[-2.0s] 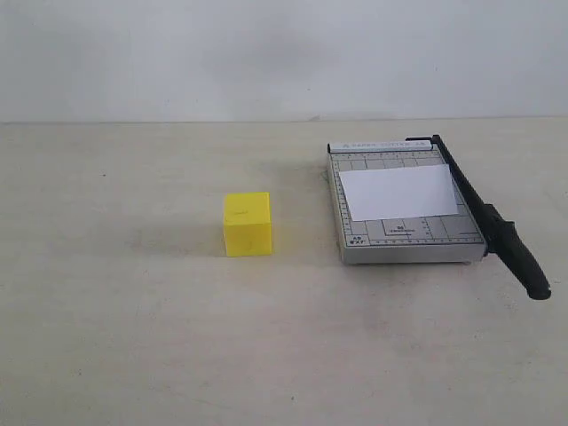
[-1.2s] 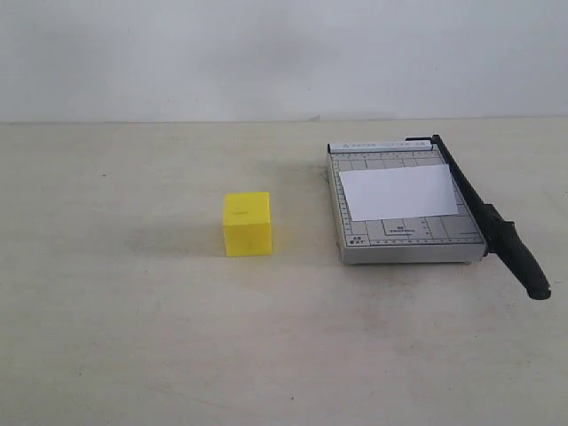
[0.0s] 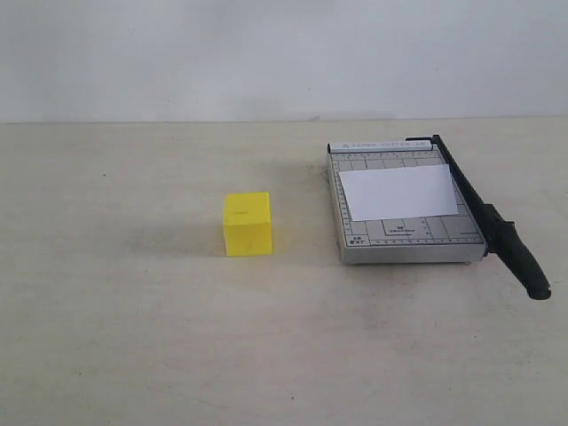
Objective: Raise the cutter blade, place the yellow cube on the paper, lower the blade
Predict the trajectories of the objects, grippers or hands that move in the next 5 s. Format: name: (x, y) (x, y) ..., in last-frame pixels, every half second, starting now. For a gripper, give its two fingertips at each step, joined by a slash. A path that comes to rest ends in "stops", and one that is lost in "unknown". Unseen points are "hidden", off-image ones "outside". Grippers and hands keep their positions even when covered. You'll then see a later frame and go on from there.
black cutter blade arm: (496, 223) (496, 223) (496, 223) (496, 223) (496, 223) (496, 223) (496, 223) (497, 218) (502, 194) (504, 183) (504, 178)
robot's right gripper: outside outside (522, 209)/outside (498, 242)/(550, 232) (493, 254)/(545, 247) (483, 270)/(535, 266) (498, 269)/(523, 267) (502, 261)/(523, 260) (507, 219)/(529, 218) (508, 205)/(530, 204) (484, 148)/(537, 144)

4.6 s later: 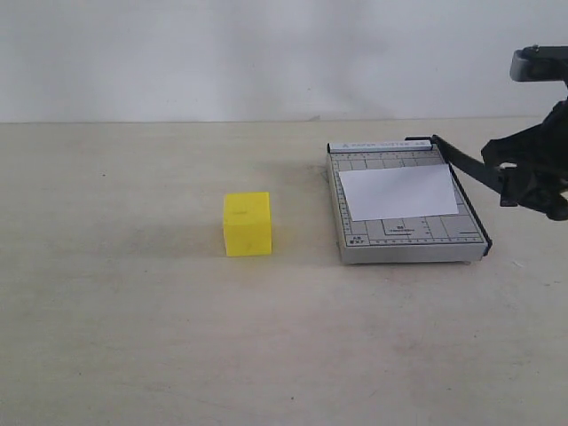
robot's right gripper: (508, 195)/(529, 194) (478, 127)/(516, 123) (388, 141)/(389, 141) (399, 173)/(400, 173) (412, 138)/(412, 138) (527, 130)/(528, 130) outside outside stops

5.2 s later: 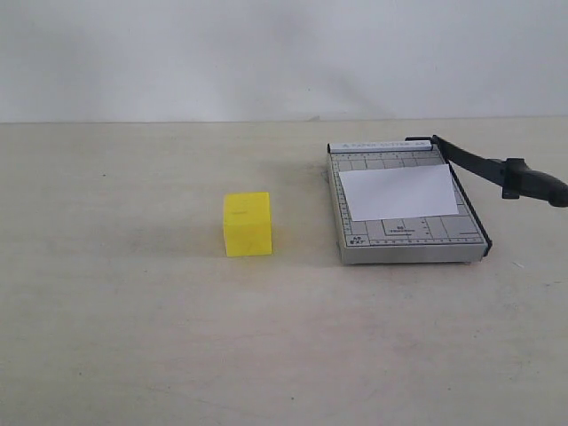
robot's left gripper: outside outside (124, 34)/(128, 36) (239, 66)/(242, 67) (296, 83)/(298, 85) (349, 98)/(352, 99) (364, 124)/(367, 125) (398, 146)/(401, 146) (390, 148)/(392, 149) (374, 178)/(376, 178) (373, 183)/(375, 184)

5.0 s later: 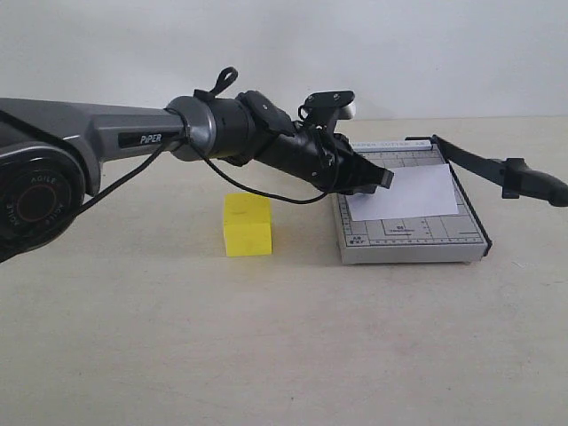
white paper sheet: (399, 193) (414, 192) (419, 191) (425, 191) (427, 190) (425, 190) (423, 190) (422, 190) (422, 190) (422, 190) (428, 191)
robot's left gripper: (373, 183)/(375, 184) (384, 184)/(387, 185) (389, 181)/(391, 182) (399, 184)/(401, 184) (398, 181)/(401, 182) (398, 179)/(401, 180) (410, 193)/(412, 194) (385, 170)/(388, 171) (383, 167)/(386, 168) (382, 174)/(384, 175) (396, 184)/(398, 185)

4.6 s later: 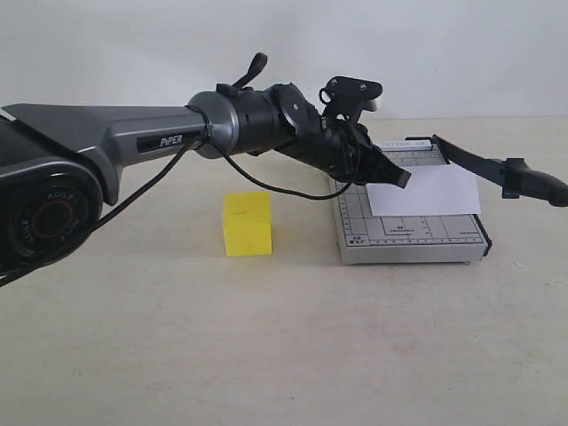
white paper sheet: (422, 190) (430, 191) (437, 193) stops
robot's left gripper: (382, 171)/(385, 172) (402, 186)/(405, 187) (404, 184)/(407, 185) (405, 145)/(425, 153) (378, 83)/(406, 93) (211, 98)/(268, 111) (212, 154)/(270, 152) (210, 160)/(267, 160) (202, 162)/(271, 162) (217, 171)/(285, 168) (210, 195)/(277, 195)

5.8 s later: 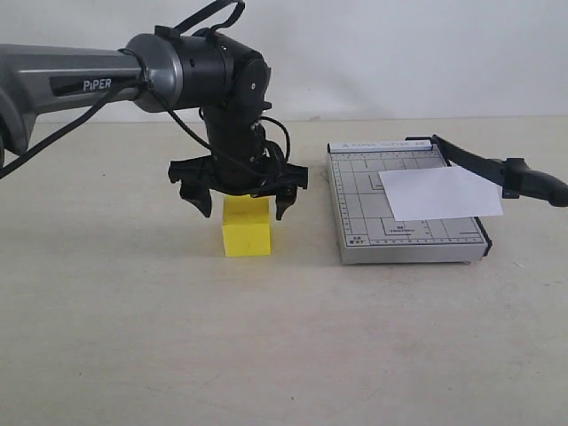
yellow cube: (247, 225) (247, 225) (245, 225) (247, 222) (273, 201) (327, 161) (381, 121) (378, 137) (361, 168) (373, 167) (386, 159)
robot's left gripper: (212, 210)/(276, 212) (215, 207)/(280, 209) (218, 210)/(279, 211) (220, 221)/(266, 223) (258, 175)/(303, 173) (318, 153)/(365, 154) (361, 105)/(409, 97) (381, 130)/(429, 121) (340, 156)/(384, 163) (352, 155)/(397, 161) (365, 150)/(410, 154)

